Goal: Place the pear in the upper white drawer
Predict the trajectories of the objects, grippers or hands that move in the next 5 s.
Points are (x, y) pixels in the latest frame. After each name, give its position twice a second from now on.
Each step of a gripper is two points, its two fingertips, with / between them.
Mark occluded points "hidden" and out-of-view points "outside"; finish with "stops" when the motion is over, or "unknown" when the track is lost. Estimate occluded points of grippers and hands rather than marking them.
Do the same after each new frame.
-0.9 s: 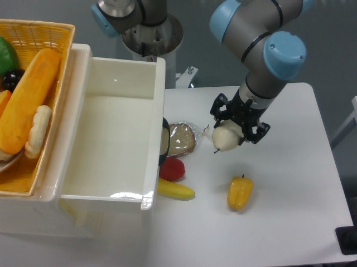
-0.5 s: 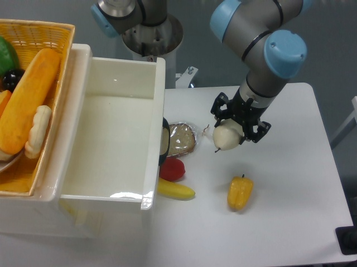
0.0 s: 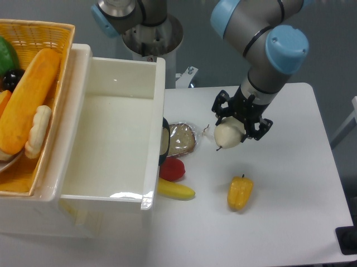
pale pear: (229, 133) (228, 127) (225, 119) (211, 104) (191, 91) (168, 86) (149, 87) (135, 94) (126, 99) (121, 102) (123, 109)
gripper: (235, 138)/(224, 131) (236, 130)/(225, 123) (232, 123)/(219, 118) (220, 107)/(206, 102) (200, 92)/(186, 87) (177, 87)/(162, 81) (155, 91)/(141, 84) (142, 97)/(128, 90) (134, 104)/(121, 96) (130, 107)/(114, 98) (135, 109)/(110, 94)

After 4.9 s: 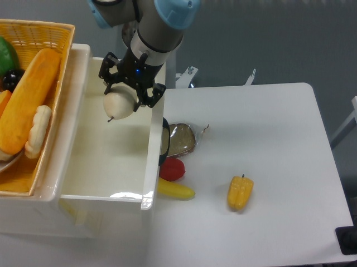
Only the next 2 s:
pale pear: (120, 103) (133, 129) (140, 130) (139, 133) (139, 135)
gripper: (132, 108)/(112, 96) (137, 110)/(109, 93) (139, 108)/(109, 90) (161, 111)/(127, 94) (194, 110)/(159, 95)

